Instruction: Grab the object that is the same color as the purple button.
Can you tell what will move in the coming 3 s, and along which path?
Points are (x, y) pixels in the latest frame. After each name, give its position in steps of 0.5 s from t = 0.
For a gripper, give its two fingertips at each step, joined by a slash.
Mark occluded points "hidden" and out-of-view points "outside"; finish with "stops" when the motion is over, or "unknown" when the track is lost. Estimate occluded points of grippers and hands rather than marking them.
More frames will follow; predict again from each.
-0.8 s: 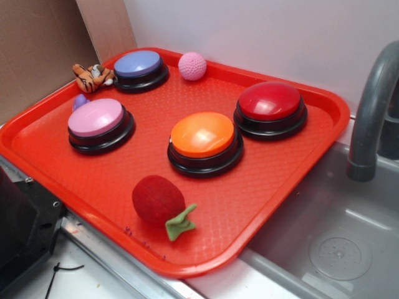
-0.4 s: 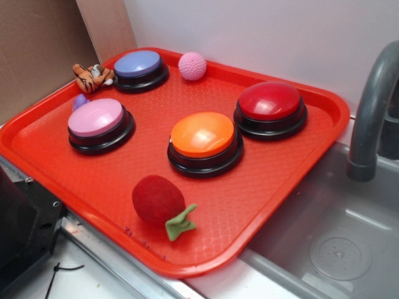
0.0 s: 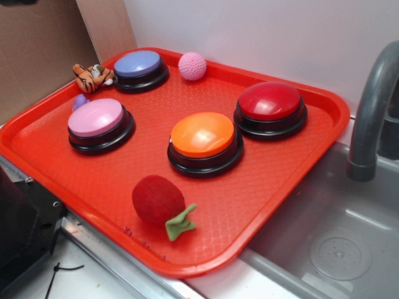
small purple toy: (81, 105) (81, 105) (81, 105) (81, 105) (82, 104) (75, 93) (77, 51)
robot's right gripper: outside/(32, 1) (15, 50)/(66, 36) (34, 80)/(80, 62) (57, 102)/(98, 86) (70, 116)/(102, 104) (72, 107)/(99, 99) (82, 60)/(110, 58)

